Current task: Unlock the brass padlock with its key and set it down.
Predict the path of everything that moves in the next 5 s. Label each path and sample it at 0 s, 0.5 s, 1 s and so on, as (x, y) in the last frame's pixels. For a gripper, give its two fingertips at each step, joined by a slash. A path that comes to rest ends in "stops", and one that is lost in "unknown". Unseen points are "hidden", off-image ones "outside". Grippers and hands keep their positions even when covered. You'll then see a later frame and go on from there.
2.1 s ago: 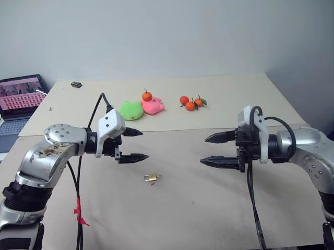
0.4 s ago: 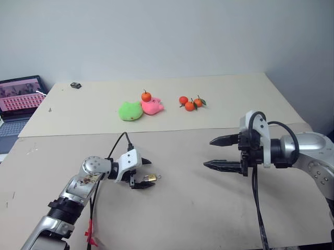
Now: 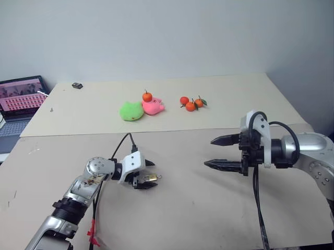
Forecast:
brass padlock: (151, 178) (151, 178) (172, 152) (174, 150) (176, 147) (182, 153) (188, 154) stops
small key with ring: (158, 177) (158, 178) (180, 153) (183, 151) (185, 148) (189, 155) (197, 156) stops
left gripper: (155, 165)/(158, 184) (157, 173)/(157, 181) (178, 149)/(179, 157) (181, 148)/(181, 155) (183, 146)/(183, 152) (188, 153)/(187, 158) (195, 154)/(194, 159) stops
right gripper: (210, 143)/(204, 163) (211, 143)/(205, 164) (206, 140)/(200, 162) (200, 139)/(197, 164) (195, 145)/(194, 170) (192, 149)/(191, 158) (192, 148)/(191, 159) (195, 148)/(194, 158) (200, 150)/(199, 159) stops

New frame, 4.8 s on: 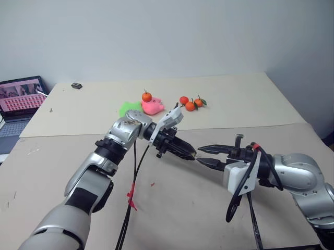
small key with ring: (198, 155) (194, 152) (194, 152) (194, 152) (195, 153) (196, 153) (197, 151) (200, 154) (196, 165) (190, 177) (190, 177)
right gripper: (197, 149)/(196, 159) (199, 146)/(198, 155) (199, 147)/(198, 156) (198, 149)/(197, 156) (197, 151)/(196, 155) (196, 152)/(196, 155) (196, 149)/(195, 152) (198, 143)/(196, 156) (199, 146)/(199, 161) (201, 151)/(201, 167) (201, 151)/(201, 167)

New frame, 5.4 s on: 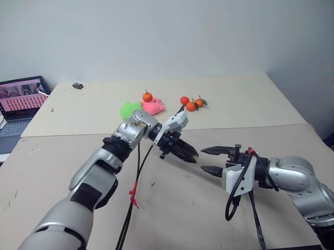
brass padlock: (192, 156) (197, 159) (197, 158) (197, 158) (193, 156) (191, 152) (192, 146) (192, 143) (194, 138) (198, 135) (191, 139)
left gripper: (199, 156)/(197, 162) (203, 158)/(201, 165) (202, 157)/(200, 164) (202, 157)/(200, 164) (202, 151)/(197, 166) (200, 144)/(195, 158) (196, 138)/(194, 144) (194, 135)/(193, 137) (192, 139)/(192, 142) (190, 139)/(189, 141) (167, 124)/(169, 137)
right gripper: (200, 151)/(200, 167) (198, 149)/(197, 166) (196, 156)/(196, 164) (196, 156)/(196, 164) (195, 154)/(195, 160) (194, 149)/(194, 155) (194, 144)/(193, 150) (194, 141)/(193, 146) (197, 135)/(196, 141) (201, 133)/(199, 139) (194, 137)/(193, 142)

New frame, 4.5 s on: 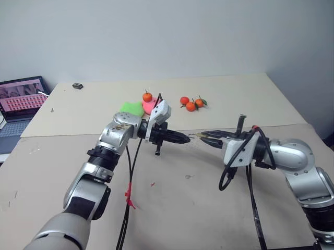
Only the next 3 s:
brass padlock: (198, 135) (191, 139) (168, 156) (161, 162) (162, 163) stops
left gripper: (190, 139)/(189, 141) (167, 124)/(169, 137) (151, 109)/(155, 126) (148, 107)/(155, 125) (152, 111)/(158, 129) (153, 115)/(160, 133) (142, 116)/(153, 135)
right gripper: (201, 133)/(199, 139) (194, 137)/(193, 142) (171, 153)/(171, 158) (163, 159)/(164, 164) (182, 151)/(183, 164) (207, 141)/(207, 161) (229, 139)/(220, 157)

